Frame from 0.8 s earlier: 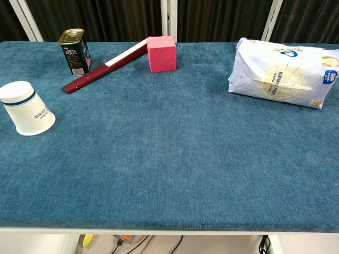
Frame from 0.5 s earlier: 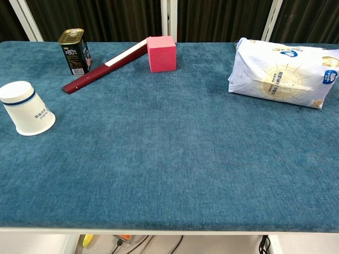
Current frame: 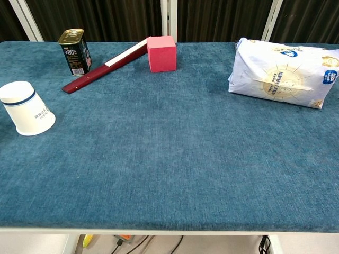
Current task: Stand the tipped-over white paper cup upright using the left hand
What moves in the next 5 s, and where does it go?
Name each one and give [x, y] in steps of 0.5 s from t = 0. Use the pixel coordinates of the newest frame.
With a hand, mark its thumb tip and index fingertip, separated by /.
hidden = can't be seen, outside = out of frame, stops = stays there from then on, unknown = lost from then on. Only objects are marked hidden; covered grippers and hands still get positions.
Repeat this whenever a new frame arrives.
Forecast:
white paper cup: [28, 108] [28, 108] [28, 108] [26, 108] [49, 97] [69, 103] [78, 112] [84, 118] [91, 109] stops
left robot hand: outside [0, 90]/[23, 41] [12, 126]/[59, 82] [14, 121]/[41, 95] [41, 110]/[57, 84] [66, 113]/[75, 86] [71, 125]/[85, 88] [70, 133]/[92, 87] [71, 128]/[104, 77] [82, 131]/[118, 90] [88, 131]/[119, 101]

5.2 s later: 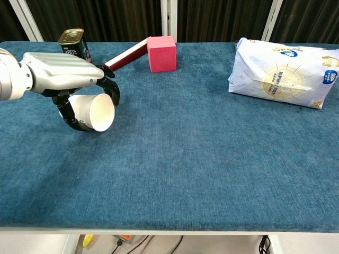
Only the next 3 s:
white paper cup: [88, 112] [94, 97] [69, 79] [58, 86] [58, 89] [59, 92] [59, 92]
left robot hand: [89, 130]/[116, 105] [101, 110]/[119, 83] [75, 77]/[82, 56] [64, 84]/[67, 61] [63, 91]/[62, 53] [51, 77]/[53, 41] outside

